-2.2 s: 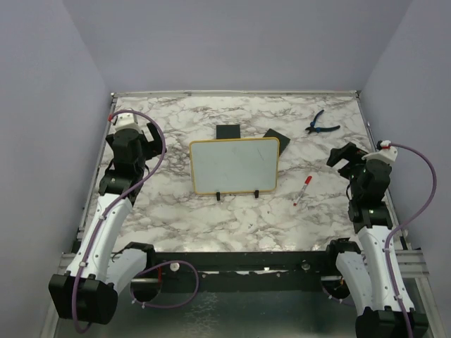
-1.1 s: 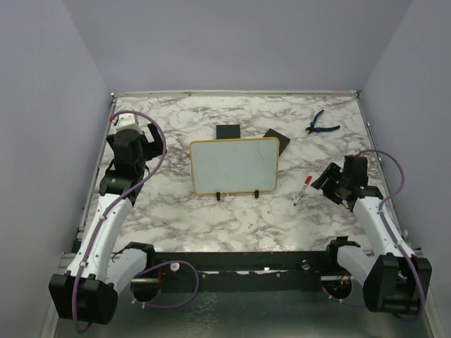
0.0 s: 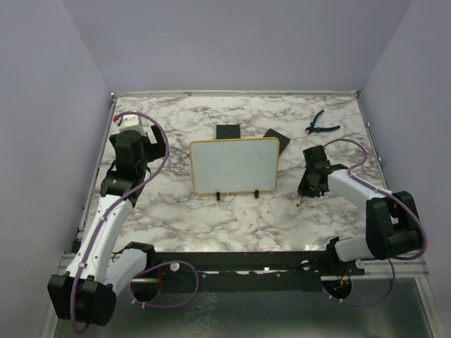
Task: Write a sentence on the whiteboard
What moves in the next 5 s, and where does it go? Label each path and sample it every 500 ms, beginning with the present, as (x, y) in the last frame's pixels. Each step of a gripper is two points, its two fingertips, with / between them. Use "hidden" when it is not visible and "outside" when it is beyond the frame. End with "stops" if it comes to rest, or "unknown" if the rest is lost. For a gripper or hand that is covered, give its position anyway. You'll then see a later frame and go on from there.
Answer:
white marker with red end: (304, 192) (306, 186) (301, 177) (280, 193) (269, 215) (261, 233) (260, 235) (257, 228) (247, 200) (243, 174) (246, 173)
red marker cap: hidden hidden (302, 162) (273, 177) (259, 203) hidden hidden hidden hidden hidden hidden
robot's left gripper: (135, 145)/(161, 140) (138, 146)/(165, 142) (158, 135)/(186, 140) (212, 155)/(232, 178) (243, 202)/(247, 231) (247, 214)/(248, 230) (245, 218)/(246, 226) (245, 223)/(245, 225) (240, 205)/(241, 206) (244, 182)/(245, 183) (251, 197)/(251, 198)
robot's right gripper: (301, 193)/(303, 194) (306, 190)/(306, 190) (303, 179)/(303, 179) (279, 197)/(279, 197) (266, 219)/(266, 219) (258, 232)/(259, 232) (258, 234)/(258, 234) (252, 226)/(257, 231) (264, 173)/(270, 181) (271, 166)/(273, 163) (252, 173)/(253, 168)

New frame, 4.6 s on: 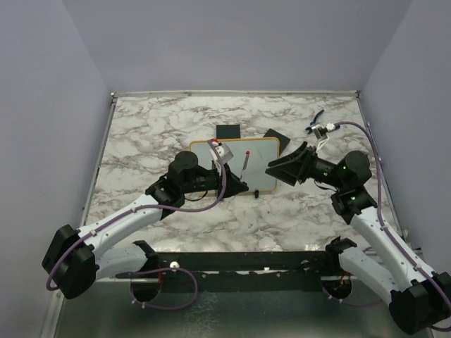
white marker with red end: (244, 169) (247, 174) (249, 179) (253, 178) (257, 176) (258, 174) (260, 174) (270, 166) (286, 151) (297, 149) (297, 151)
red marker cap: hidden hidden hidden (249, 194) (250, 192) (250, 189) (251, 188) (255, 194) (253, 199) (234, 191) hidden
robot's left gripper: (248, 186)/(248, 187) (251, 197)/(252, 198) (252, 198)/(253, 199) (252, 195)/(254, 202) (252, 188)/(255, 204) (255, 190)/(255, 195) (255, 192)/(256, 192) (259, 194)/(259, 195) (259, 211)/(259, 211) (242, 195)/(242, 196) (202, 207)/(203, 207)
robot's right gripper: (267, 169)/(268, 164) (250, 174)/(250, 170) (246, 174)/(246, 172) (246, 175)/(246, 175) (257, 166)/(257, 166) (253, 166)/(253, 166) (255, 164)/(255, 164) (262, 165)/(263, 165) (289, 139)/(290, 138) (297, 138)/(298, 138) (297, 142)/(297, 141)

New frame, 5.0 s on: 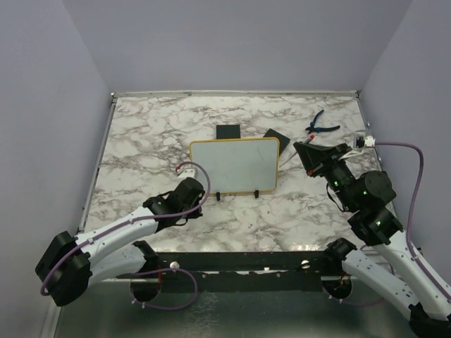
white marker with red end: (297, 151) (295, 154) (290, 155) (271, 153) (274, 133) (270, 131) (254, 141) (247, 142) (243, 144) (242, 150) (240, 155)
robot's left gripper: (199, 209)/(200, 209) (191, 214)/(196, 214) (181, 209)/(204, 206) (195, 164)/(220, 165) (239, 149)/(251, 139) (241, 138)/(236, 117) (251, 136)/(248, 113) (255, 143)/(253, 125) (253, 144)/(252, 131) (251, 140)/(251, 137) (249, 145)/(249, 143)
robot's right gripper: (297, 142)/(297, 142) (295, 145)/(295, 144) (289, 147)/(289, 147) (268, 146)/(269, 145) (271, 126)/(272, 125) (267, 126)/(268, 125) (254, 138)/(254, 137) (243, 139)/(244, 138) (242, 142)/(243, 141) (238, 146)/(239, 145) (235, 160)/(237, 156)

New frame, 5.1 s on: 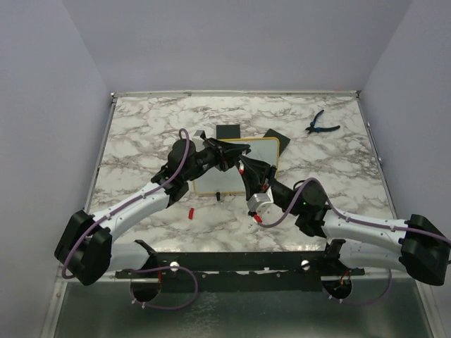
white marker with red end: (240, 156) (235, 151) (231, 146) (228, 156) (233, 165) (233, 168) (233, 170) (234, 171) (234, 170) (236, 171) (256, 164)
robot's left gripper: (248, 146)/(248, 144) (242, 136)/(241, 135) (231, 133)/(231, 131) (227, 142)/(228, 141) (236, 153)/(236, 152) (237, 159)/(237, 158) (238, 160)/(238, 158) (238, 160)/(238, 159) (239, 161)/(239, 160) (238, 172)/(239, 150) (216, 163)/(222, 145)
robot's right gripper: (235, 163)/(238, 158) (234, 180)/(244, 164) (245, 162)/(263, 146) (251, 172)/(266, 164) (243, 184)/(256, 164) (234, 176)/(245, 159) (237, 179)/(246, 164) (228, 179)/(234, 167) (228, 169)/(228, 168) (228, 171)/(229, 170) (250, 161)/(252, 160)

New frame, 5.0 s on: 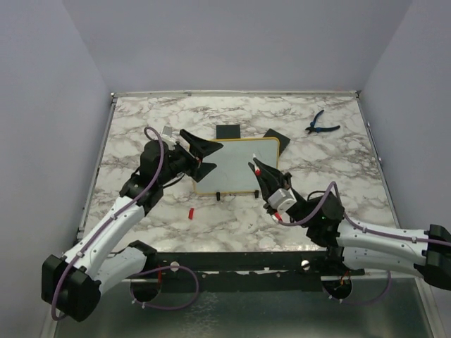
white marker with red end: (256, 164) (263, 168) (253, 173) (235, 170) (217, 167) (208, 161) (199, 160) stops
robot's left gripper: (216, 164)/(222, 145) (189, 141)/(207, 135) (177, 160)/(195, 159) (175, 157)/(192, 157) (179, 159)/(191, 159) stops
robot's right gripper: (250, 161)/(251, 160) (257, 165)/(258, 164) (246, 170)/(247, 169) (230, 173)/(231, 172) (212, 163)/(213, 162) (201, 157)/(202, 156) (193, 157)/(194, 156) (191, 155)/(192, 154) (191, 154)/(192, 153) stops

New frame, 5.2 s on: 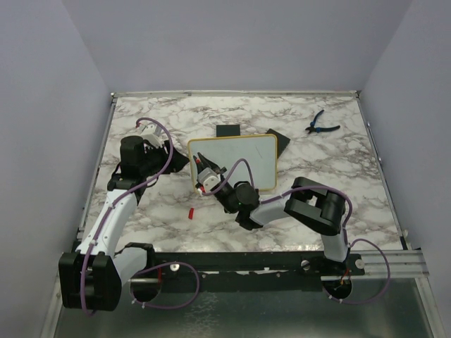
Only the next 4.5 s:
robot's left gripper: (180, 159)/(189, 159) (183, 153)/(192, 151) (188, 148)/(194, 147) (192, 148)/(195, 148) stops

